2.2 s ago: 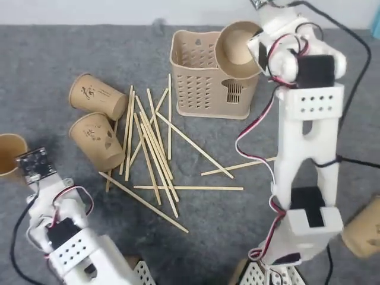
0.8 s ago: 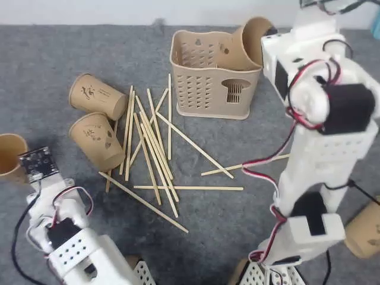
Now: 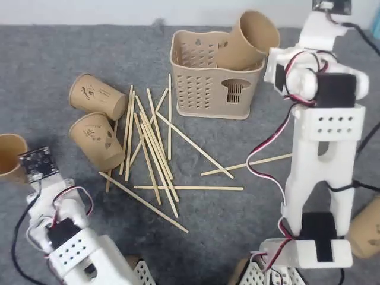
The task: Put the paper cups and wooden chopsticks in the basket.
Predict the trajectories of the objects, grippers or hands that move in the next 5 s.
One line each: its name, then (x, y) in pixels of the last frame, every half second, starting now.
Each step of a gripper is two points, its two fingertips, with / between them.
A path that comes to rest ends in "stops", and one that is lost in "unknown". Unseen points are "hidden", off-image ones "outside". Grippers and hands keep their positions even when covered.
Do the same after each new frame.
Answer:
brown paper cup: (245, 43) (245, 43) (244, 43) (242, 41) (241, 50) (237, 64) (237, 64) (237, 63) (237, 63) (237, 72) (238, 84)
beige plastic basket: (216, 74) (216, 74) (216, 74) (216, 74) (216, 74) (216, 74) (216, 74) (216, 74) (216, 74) (217, 80) (217, 89)
right gripper: (273, 53)/(285, 55) (268, 55)/(277, 57) (264, 55)/(272, 57) (262, 51)/(271, 54) (262, 52)/(271, 55) (264, 60)/(274, 62) (266, 63)/(278, 65) (261, 63)/(278, 65) (257, 63)/(277, 65) (261, 69)/(271, 70) (262, 80)/(270, 82)

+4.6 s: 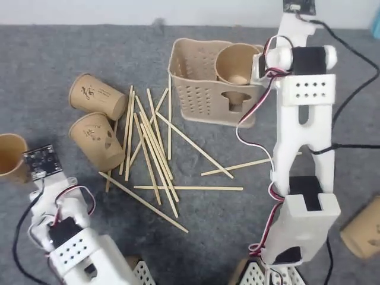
brown paper cup: (237, 75) (238, 86) (244, 96) (260, 101) stops
beige plastic basket: (217, 82) (217, 91) (223, 99) (239, 105) stops
brown paper cup: (368, 227) (368, 227) (368, 227) (368, 227) (368, 227) (368, 227) (368, 227) (368, 227) (367, 226) (363, 209) (358, 193)
right gripper: (261, 70)/(269, 71) (262, 83)/(270, 84) (268, 93)/(275, 94) (285, 91)/(294, 93) (300, 89)/(316, 92) (337, 124)/(352, 130) outside outside outside outside outside

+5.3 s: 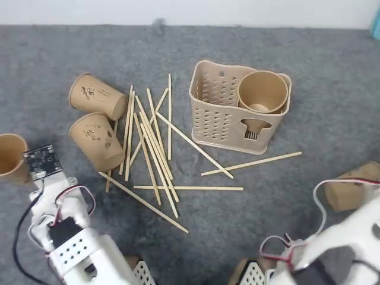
brown paper cup: (356, 188) (356, 192) (349, 191) (337, 188) (327, 195) (318, 202) (319, 202) (322, 198) (332, 176) (341, 143) (320, 77)
right gripper: outside outside (372, 176)/(377, 187) (357, 168)/(362, 181) (340, 179)/(349, 187) (324, 189)/(335, 194) (330, 195)/(339, 199) (338, 197)/(345, 200) (350, 179)/(357, 182) (360, 148)/(367, 151) (340, 85)/(348, 88)

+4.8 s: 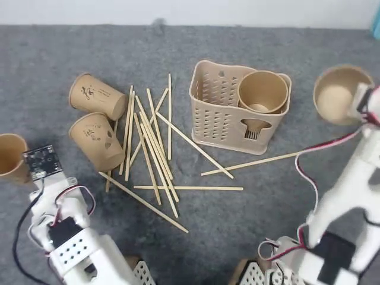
brown paper cup: (343, 96) (287, 49) (264, 71) (270, 81) (267, 84) (262, 97) stops
left gripper: (56, 195)/(62, 192) (56, 195)/(62, 192) (56, 195)/(62, 192) (56, 195)/(62, 192) (56, 195)/(62, 192) (56, 195)/(62, 192) (56, 195)/(62, 192) (39, 197)/(45, 194) (5, 203)/(11, 198) outside (3, 154)/(21, 145)
right gripper: (362, 102)/(369, 105) (309, 61)/(316, 63) (284, 77)/(291, 78) (289, 84)/(297, 86) (287, 85)/(299, 87) (286, 95)/(302, 98) (295, 138)/(307, 140) (296, 174)/(304, 176) (293, 188)/(300, 189) stops

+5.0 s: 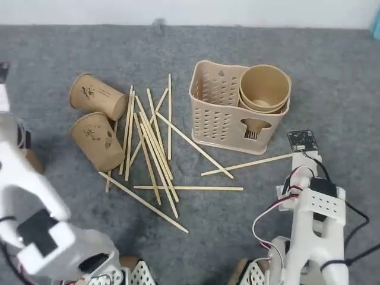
brown paper cup: (15, 159) (21, 129) (27, 100) (33, 70) (155, 48) (219, 48) (252, 57) (261, 70) (262, 84) (263, 93) (263, 93)
left gripper: (3, 154)/(21, 145) (15, 125)/(29, 119) (27, 97)/(38, 92) (39, 68)/(46, 65) (167, 47)/(174, 45) (236, 50)/(244, 50) (271, 61)/(279, 64) (276, 77)/(283, 80) (279, 62)/(291, 70) (272, 47)/(280, 50) (266, 42)/(272, 45)

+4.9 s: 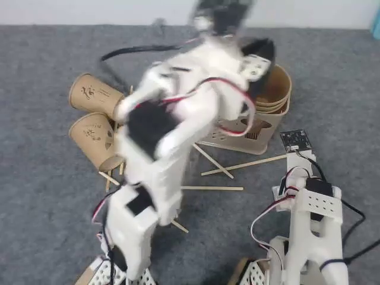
brown paper cup: (97, 141) (97, 141) (97, 141) (97, 141) (97, 141) (97, 141) (97, 141) (97, 141) (97, 141) (98, 143) (100, 149)
left gripper: (266, 39)/(272, 41) (267, 57)/(273, 60) (268, 76)/(273, 78) (269, 85)/(274, 88) (268, 80)/(273, 83) (267, 75)/(273, 77) (186, 65)/(192, 67) (95, 71)/(102, 71) (66, 85)/(79, 85) (68, 97)/(83, 102) (77, 113)/(91, 126)

